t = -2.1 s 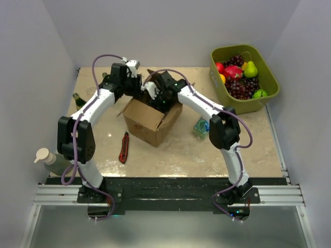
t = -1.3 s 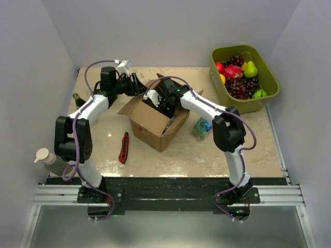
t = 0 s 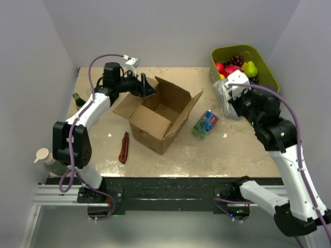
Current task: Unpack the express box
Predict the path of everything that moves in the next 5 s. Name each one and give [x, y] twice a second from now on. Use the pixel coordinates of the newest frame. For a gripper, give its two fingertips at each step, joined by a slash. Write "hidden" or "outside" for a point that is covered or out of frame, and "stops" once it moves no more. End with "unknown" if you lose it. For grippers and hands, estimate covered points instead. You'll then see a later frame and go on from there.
brown cardboard box: [159, 115] [160, 115] [160, 118] [160, 121] [162, 120] [164, 118] [163, 116] [161, 116] [158, 120] [155, 122] [159, 122]
wrapped purple zigzag sponge pack: [228, 99] [215, 128] [217, 147] [218, 165] stops
robot's left gripper: [147, 88]/[156, 91] [146, 92]/[153, 96] [152, 89]/[153, 90] [163, 86]/[164, 88] [164, 88]/[164, 90] [161, 92]/[161, 93] [161, 93]/[162, 94] [154, 93]/[156, 94] [146, 96]/[148, 97] stops
robot's right gripper: [235, 96]/[235, 96] [216, 124]/[224, 117] [207, 121]/[224, 111] [212, 116]/[231, 110] [194, 77]/[206, 66] [169, 104]/[171, 99] [175, 111]/[176, 109] [167, 122]/[170, 117] [160, 128]/[164, 120] [159, 133]/[166, 123] [156, 137]/[162, 126]

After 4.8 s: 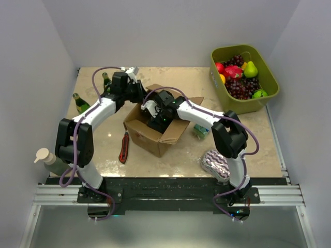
brown cardboard box: [159, 122] [159, 121] [171, 114] [172, 105] [166, 104] [162, 105] [161, 107] [159, 109] [157, 111] [156, 111] [153, 112]
robot's left gripper: [148, 97]/[150, 96] [147, 96]/[149, 96] [156, 96]/[158, 95] [152, 83]/[154, 83] [145, 83]/[147, 83] [142, 87]/[144, 87] [142, 89]/[144, 89] [143, 89]/[145, 89] [146, 89]/[148, 89] [146, 90]/[148, 89] [143, 92]/[145, 91]
robot's right gripper: [158, 138]/[165, 127] [155, 136]/[159, 126] [163, 115]/[163, 115] [162, 90]/[162, 90] [161, 98]/[162, 97] [155, 111]/[155, 111] [150, 108]/[150, 108] [145, 125]/[145, 122] [143, 129]/[143, 113] [145, 130]/[149, 115] [134, 129]/[138, 114]

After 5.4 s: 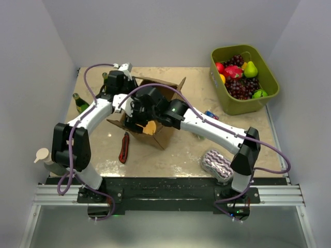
brown cardboard box: [151, 113] [152, 105] [153, 94] [155, 96] [156, 98] [155, 99] [149, 95] [170, 100] [169, 102] [170, 94] [172, 92]
round orange sponge: [147, 126] hidden [154, 105] hidden hidden hidden hidden [171, 115] [162, 117] hidden hidden
robot's left gripper: [140, 92]/[142, 92] [135, 90]/[137, 90] [133, 87]/[135, 87] [134, 84]/[136, 84] [136, 85]/[138, 84] [134, 87]/[136, 86] [128, 88]/[130, 88] [144, 93]/[146, 92] [139, 96]/[141, 95] [143, 68]/[152, 79] [166, 80]/[169, 94]
robot's right gripper: [127, 128]/[130, 113] [130, 157]/[130, 140] [141, 145]/[142, 130] [153, 128]/[156, 115] [158, 115]/[161, 101] [161, 109]/[162, 95] [157, 105]/[157, 93] [171, 111]/[174, 97] [164, 118]/[167, 107] [167, 115]/[172, 108] [168, 114]/[173, 109]

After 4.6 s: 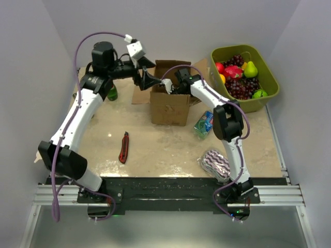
brown cardboard box: [171, 92] [172, 92] [171, 95] [175, 94] [177, 94] [177, 93] [177, 93] [177, 94] [176, 94] stops
robot's left gripper: [155, 66]/[161, 80] [167, 83]/[169, 97] [166, 115]/[166, 116] [165, 121]/[164, 126] [176, 114]/[174, 133] [149, 79]/[154, 100] [166, 94]/[170, 105] [172, 105]/[172, 116] [172, 118]/[172, 118] [170, 121]/[170, 122] [169, 120]/[169, 122]

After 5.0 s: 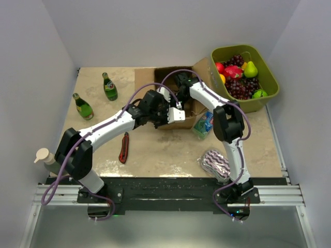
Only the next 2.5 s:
brown cardboard box: [175, 96] [174, 93] [154, 81] [156, 75] [161, 77] [161, 82]
round orange sponge: hidden [179, 110] [183, 80] [205, 106] [201, 135] [193, 147]
robot's left gripper: [169, 120]/[169, 121] [167, 119]/[167, 120] [155, 111]/[155, 113] [155, 102]/[156, 103] [161, 100]/[162, 102] [159, 91]/[165, 106]
robot's right gripper: [172, 119]/[172, 118] [175, 109]/[175, 109] [182, 75]/[182, 75] [204, 99]/[205, 98] [197, 134]/[197, 132] [192, 122]/[198, 107]

